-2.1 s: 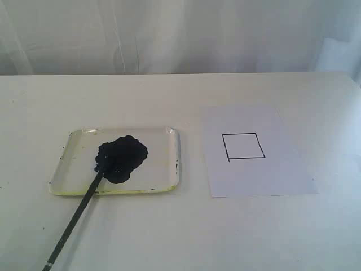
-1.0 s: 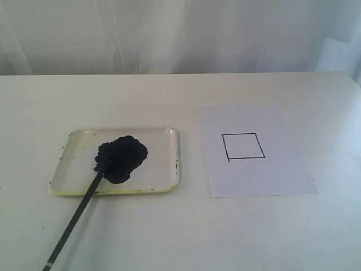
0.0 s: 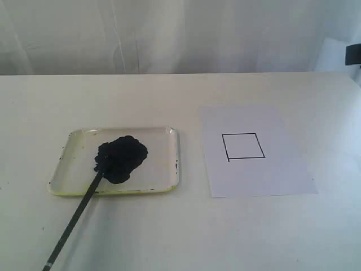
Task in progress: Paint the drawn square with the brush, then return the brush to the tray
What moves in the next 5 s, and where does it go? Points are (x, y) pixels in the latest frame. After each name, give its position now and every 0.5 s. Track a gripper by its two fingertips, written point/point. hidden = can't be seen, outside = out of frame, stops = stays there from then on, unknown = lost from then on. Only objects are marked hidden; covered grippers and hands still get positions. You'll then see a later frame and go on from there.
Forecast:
long black paintbrush: (76, 218) (76, 218) (76, 218) (76, 218) (76, 218) (76, 218) (76, 218) (75, 217) (74, 216) (71, 196) (80, 166)
robot's left gripper: outside outside/(17, 219) (25, 231)/(48, 230) (40, 228)/(62, 227) (41, 225)/(62, 224) (45, 224)/(67, 223) (53, 221)/(90, 219) (61, 223)/(88, 222) (70, 223)/(80, 222) (80, 205)/(90, 205) (71, 147)/(82, 149)
robot's right gripper: outside outside outside outside outside outside outside outside outside outside (346, 108)/(347, 108)

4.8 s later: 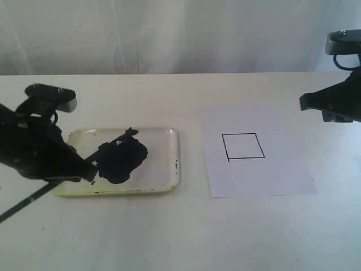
long black paintbrush: (68, 177) (98, 149) (127, 121) (153, 100) (156, 111) (163, 116) (167, 116) (168, 115) (170, 116) (177, 117) (184, 119)
white paper with drawn square: (251, 148) (251, 148) (251, 148) (251, 148) (253, 147) (256, 147) (260, 146) stops
robot's left gripper: (70, 175)/(81, 177) (86, 118)/(96, 121) (122, 104)/(130, 108) (153, 103)/(159, 106) (155, 114)/(160, 119) (162, 118)/(166, 123) (165, 120)/(169, 125) (166, 118)/(170, 123) (165, 119)/(169, 124) (172, 114)/(175, 119) (178, 123)/(180, 129)
robot's right gripper: (351, 106)/(359, 107) (336, 109)/(337, 109) (311, 113)/(311, 113) (302, 129)/(302, 129) (299, 129)/(306, 128) (298, 129)/(308, 127) (294, 130)/(311, 125) (297, 122)/(314, 116) (300, 137)/(315, 129) stops

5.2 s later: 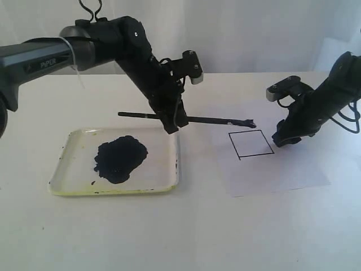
long black paintbrush: (187, 119) (195, 125) (198, 126) (198, 129) (199, 130) (198, 132) (191, 134) (183, 133) (186, 133) (191, 134) (196, 134)
robot's left gripper: (183, 120)/(186, 127) (191, 126)/(194, 133) (193, 124)/(196, 131) (194, 126)/(197, 133) (195, 128)/(197, 135) (192, 131)/(194, 137) (185, 134)/(186, 140) (176, 132)/(177, 139) (169, 133)/(170, 140) (170, 125)/(172, 132) (189, 133)/(191, 140)

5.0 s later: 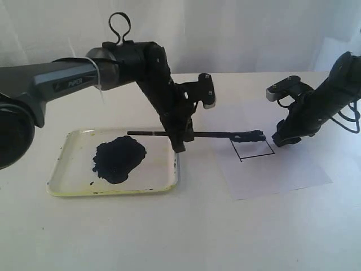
long black paintbrush: (196, 134) (197, 133) (198, 133) (200, 135) (201, 139) (202, 144) (202, 145) (207, 148) (192, 140) (202, 141) (206, 145)
white paper with drawn square: (261, 146) (261, 146) (261, 146) (261, 146) (261, 147) (261, 147) (261, 148) (266, 155) (263, 153) stops
robot's left gripper: (189, 133)/(191, 140) (190, 133)/(192, 140) (193, 132)/(194, 138) (192, 138)/(194, 145) (192, 140)/(194, 147) (195, 144)/(196, 151) (194, 145)/(195, 152) (198, 147)/(200, 154) (190, 139)/(191, 146) (198, 140)/(200, 147) (200, 143)/(202, 150)

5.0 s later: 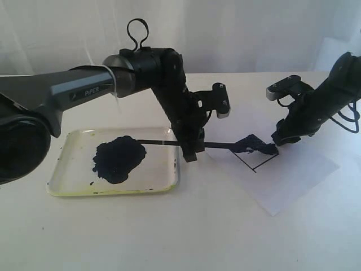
long black paintbrush: (206, 145) (205, 147) (203, 149) (201, 151) (195, 154) (190, 157) (182, 155) (178, 156) (180, 151) (183, 144) (188, 148)
robot's left gripper: (200, 143)/(202, 150) (200, 148)/(202, 155) (197, 151)/(199, 158) (190, 150)/(191, 157) (183, 155)/(185, 162) (179, 156)/(181, 163) (174, 153)/(176, 160) (170, 157)/(172, 164) (179, 143)/(181, 150) (182, 141)/(184, 148) (179, 147)/(180, 154)

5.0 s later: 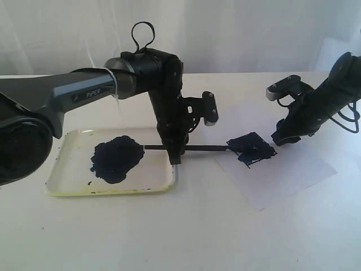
long black paintbrush: (188, 148) (183, 148) (174, 145) (172, 139) (173, 133) (174, 137) (178, 144) (183, 145) (185, 146) (182, 145) (178, 145)
robot's left gripper: (179, 147)/(180, 154) (172, 147)/(174, 155) (164, 143)/(165, 150) (165, 138)/(167, 145) (166, 128)/(168, 136) (166, 140)/(168, 147) (171, 143)/(173, 150) (179, 145)/(181, 152) (177, 145)/(178, 152) (172, 142)/(173, 150) (167, 140)/(169, 148)

